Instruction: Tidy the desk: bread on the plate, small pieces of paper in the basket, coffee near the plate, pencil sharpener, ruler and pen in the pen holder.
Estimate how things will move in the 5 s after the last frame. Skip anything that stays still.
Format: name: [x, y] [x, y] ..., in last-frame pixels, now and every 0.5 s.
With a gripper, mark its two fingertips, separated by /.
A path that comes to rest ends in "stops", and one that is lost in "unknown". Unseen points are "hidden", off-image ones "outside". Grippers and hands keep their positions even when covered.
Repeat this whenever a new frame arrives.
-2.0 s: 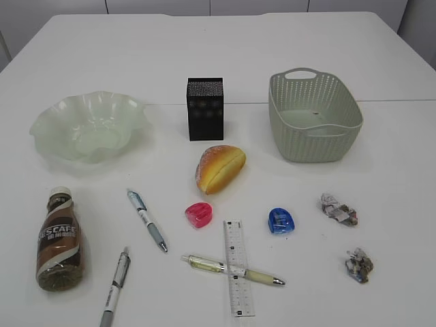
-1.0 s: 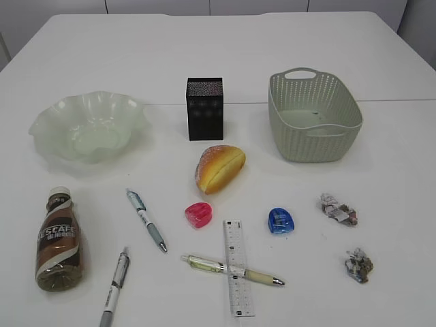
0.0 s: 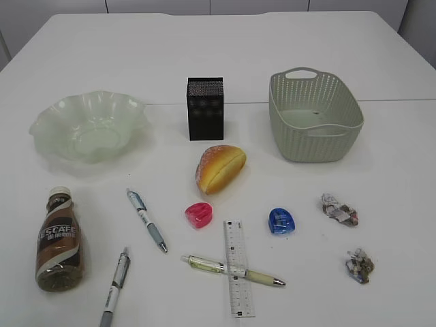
bread roll: [220, 169] [220, 169] [220, 169] [220, 169] [220, 169] [220, 155] [220, 141] [221, 127] [157, 95] [91, 62] [99, 113]
robot's left gripper: outside [78, 42]/[107, 54] [164, 118]/[186, 131] [198, 135]/[225, 148] [205, 155]/[229, 169] [206, 164]/[228, 177] [211, 167]/[220, 172] [212, 125]/[222, 129] [158, 62]/[169, 65] [79, 59]/[91, 60] [94, 124]/[105, 126]

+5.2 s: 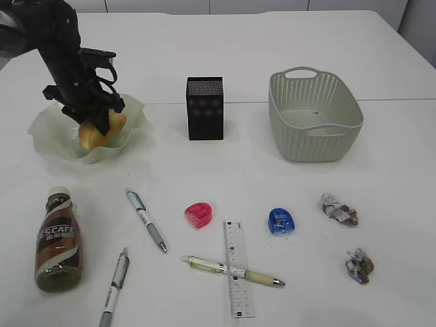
bread roll: [102, 130] [91, 130] [100, 134] stops
elongated crumpled paper: [339, 210] [339, 210] [339, 210] [339, 210] [339, 210] [339, 210] [339, 210] [339, 210] [341, 211] [342, 209] [342, 188]
robot's left gripper: [91, 129]/[101, 130] [78, 128]/[96, 130] [73, 127]/[104, 129] [44, 54]/[77, 56] outside/[30, 2] outside stops
robot's right gripper: outside outside outside outside [373, 181]/[406, 184] [349, 166]/[378, 166] [329, 193]/[352, 180] [334, 220]/[357, 206] [331, 218]/[352, 207] [341, 212]/[341, 212] [342, 194]/[342, 194]

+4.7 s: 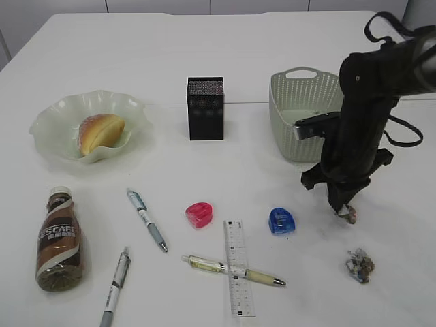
elongated crumpled paper: [342, 208] [342, 177] [340, 92] hidden hidden hidden hidden hidden hidden hidden hidden
robot's right gripper: [339, 208]/[340, 207] [339, 179]/[339, 179] [337, 87]/[337, 87] [321, 85]/[336, 83] [322, 90]/[351, 85] [315, 111]/[345, 109] [360, 202]/[398, 201] [355, 248]/[391, 246] [348, 265]/[382, 262] [348, 274]/[381, 270] [346, 271]/[379, 267]

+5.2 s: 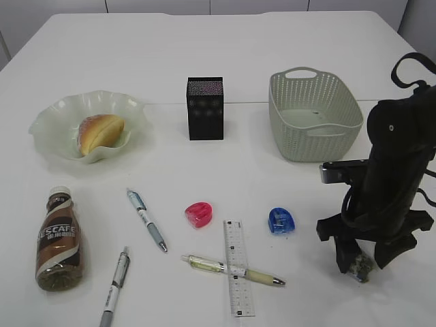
crumpled paper ball: [360, 266] [362, 266] [367, 267] [364, 193] [353, 71] [333, 85] [315, 107] [307, 120] [305, 124] stops
robot's right gripper: [346, 271]/[379, 267] [351, 270]/[373, 268] [362, 270]/[364, 269] [364, 203]/[366, 203] [352, 67]/[354, 67] [322, 56]/[324, 55] [312, 86]/[336, 82] [308, 95]/[335, 94] [312, 83]/[341, 83] [347, 42]/[383, 44] [374, 9]/[413, 14]

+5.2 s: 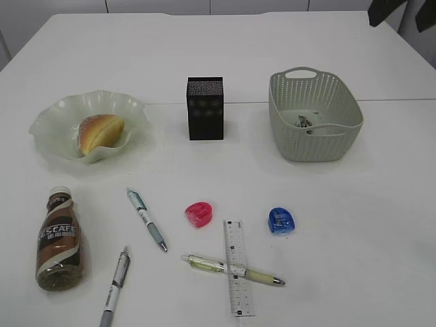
brown Nescafe coffee bottle: [59, 241] [59, 241] [59, 241] [59, 241] [59, 241] [59, 241] [54, 245] [35, 249] [13, 202] hidden [5, 146]
robot's left gripper: outside outside [18, 215]/[57, 203] [38, 217]/[76, 204] [41, 225]/[78, 213] [45, 238]/[80, 227] [53, 235]/[72, 229] [33, 257]/[52, 256] [12, 215]/[32, 215] outside outside
robot's right gripper: [378, 20]/[418, 25] [382, 46]/[422, 50] [381, 46]/[422, 51] [381, 46]/[421, 51] [381, 46]/[421, 51] [381, 46]/[421, 51] [381, 46]/[421, 51] [382, 46]/[422, 51] [386, 47]/[427, 50] [388, 47]/[429, 50] [394, 47]/[435, 48]

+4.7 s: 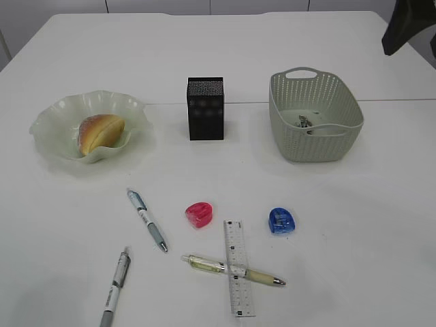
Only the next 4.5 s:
brown Nescafe coffee bottle: hidden [9, 146] [35, 147] [51, 160] [60, 169] [60, 174] [59, 178] stops
robot's left gripper: outside outside/[2, 104] [36, 152]/[54, 153] [54, 152]/[70, 153] [56, 155]/[73, 156] [53, 149]/[82, 153] [41, 128]/[72, 133] [5, 99]/[41, 106] outside outside
robot's right gripper: [391, 47]/[432, 49] [394, 47]/[435, 48] [396, 47]/outside [399, 47]/outside [399, 47]/outside [399, 47]/outside [399, 47]/outside [399, 47]/outside [385, 40]/[426, 45] [376, 20]/[418, 33]

